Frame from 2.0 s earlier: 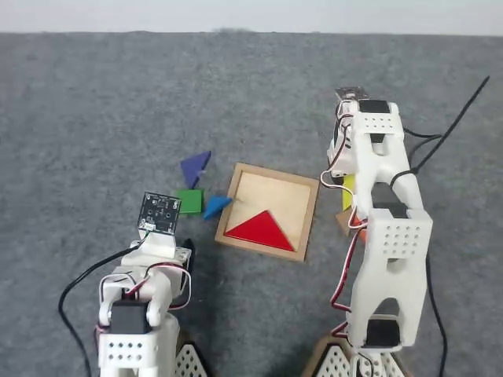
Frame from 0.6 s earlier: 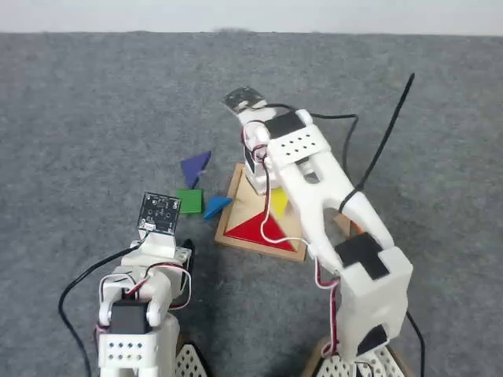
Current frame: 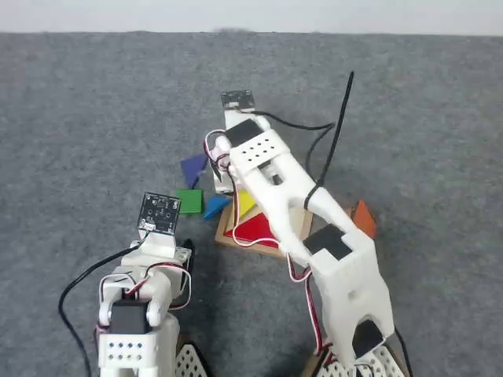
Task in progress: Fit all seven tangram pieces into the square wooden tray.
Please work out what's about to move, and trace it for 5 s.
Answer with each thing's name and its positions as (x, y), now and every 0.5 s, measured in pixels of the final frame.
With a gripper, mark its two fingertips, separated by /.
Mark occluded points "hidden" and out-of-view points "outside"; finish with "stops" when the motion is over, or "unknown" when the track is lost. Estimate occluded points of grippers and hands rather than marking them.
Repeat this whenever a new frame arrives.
yellow large triangle: (247, 191) (247, 194) (248, 198) (248, 198) (244, 199) (244, 199) (244, 199) (244, 200) (244, 201) stops
right gripper: (236, 186)/(261, 182) (243, 181)/(267, 176) (251, 175)/(272, 169) (264, 201)/(278, 196) (256, 203)/(270, 196) (256, 202)/(270, 195) (254, 205)/(268, 199) (251, 202)/(265, 196) (248, 190)/(263, 184) (244, 201)/(259, 194) (272, 200)/(290, 193)

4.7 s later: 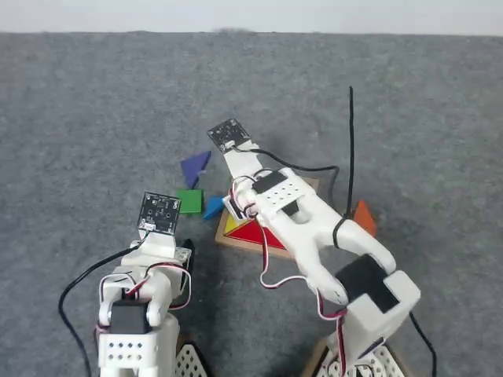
orange parallelogram: (364, 223) (364, 223) (364, 225) (369, 223) (372, 212) (273, 189) (260, 185) (264, 187) (269, 188) (265, 183) (261, 178)
right gripper: (243, 205)/(257, 198) (292, 197)/(311, 190) (334, 209)/(358, 203) (356, 219)/(379, 215) (362, 210)/(381, 206) (266, 193)/(281, 181) (253, 188)/(267, 176) (260, 192)/(275, 181) (267, 196)/(282, 186) (265, 197)/(279, 186) (269, 193)/(283, 182)

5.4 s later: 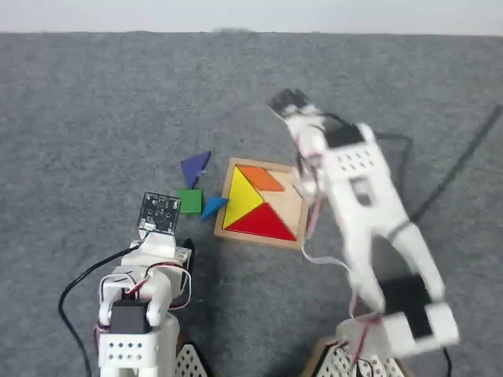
right gripper: (304, 192)/(319, 181) (329, 224)/(351, 215) (325, 221)/(346, 214) (317, 218)/(337, 210) (327, 217)/(345, 212) (336, 211)/(353, 208) (288, 196)/(303, 189) (269, 213)/(277, 199) (261, 219)/(267, 204) (254, 222)/(260, 208) (253, 218)/(261, 205)

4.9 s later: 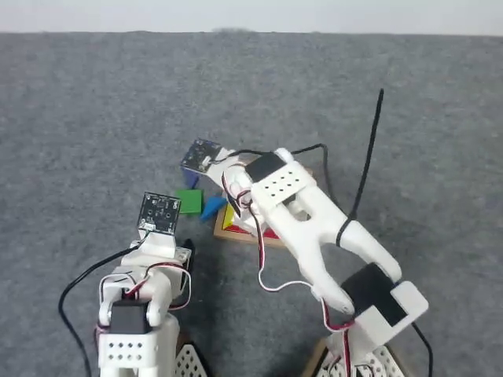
right gripper: (252, 217)/(261, 203) (254, 225)/(263, 212) (260, 209)/(270, 197) (263, 203)/(273, 192) (264, 203)/(274, 191) (265, 203)/(275, 191) (265, 202)/(276, 190) (266, 202)/(277, 190) (266, 202)/(278, 190) (266, 202)/(279, 189) (266, 192)/(278, 181)

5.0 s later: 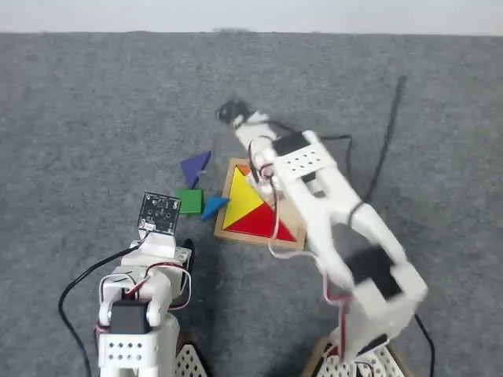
green square: (189, 202) (189, 202) (189, 202) (189, 202) (189, 202) (186, 203) (197, 193) hidden hidden (283, 210) (284, 211)
left gripper: (176, 248)/(187, 243) (183, 248)/(196, 245) (124, 247)/(141, 242) (154, 198)/(179, 201) (178, 192)/(208, 197) (173, 201)/(201, 205) (183, 191)/(212, 195) (224, 194)/(251, 206) (270, 202)/(296, 222) (270, 202)/(296, 221) (273, 200)/(299, 218)
right gripper: (266, 192)/(278, 181) (349, 225)/(366, 218) (370, 251)/(385, 249) stops

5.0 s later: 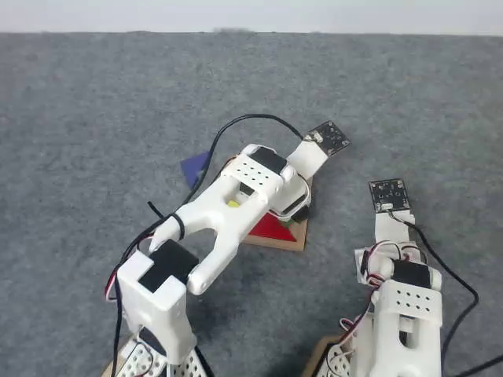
left gripper: (273, 200)/(299, 218) (273, 191)/(297, 206) (277, 193)/(300, 206) (269, 204)/(290, 219) (260, 211)/(277, 225) (259, 209)/(277, 223) (257, 206)/(275, 219) (254, 206)/(272, 218) (254, 200)/(271, 211) (242, 193)/(261, 201) (189, 201)/(208, 203)
right gripper: (369, 254)/(384, 252) (369, 254)/(384, 252) (367, 254)/(382, 251) (366, 254)/(381, 251) (366, 254)/(381, 251) (366, 254)/(381, 251) (366, 254)/(381, 251) (366, 254)/(381, 251) (366, 254)/(381, 251) (361, 248)/(376, 244) (335, 214)/(350, 209)

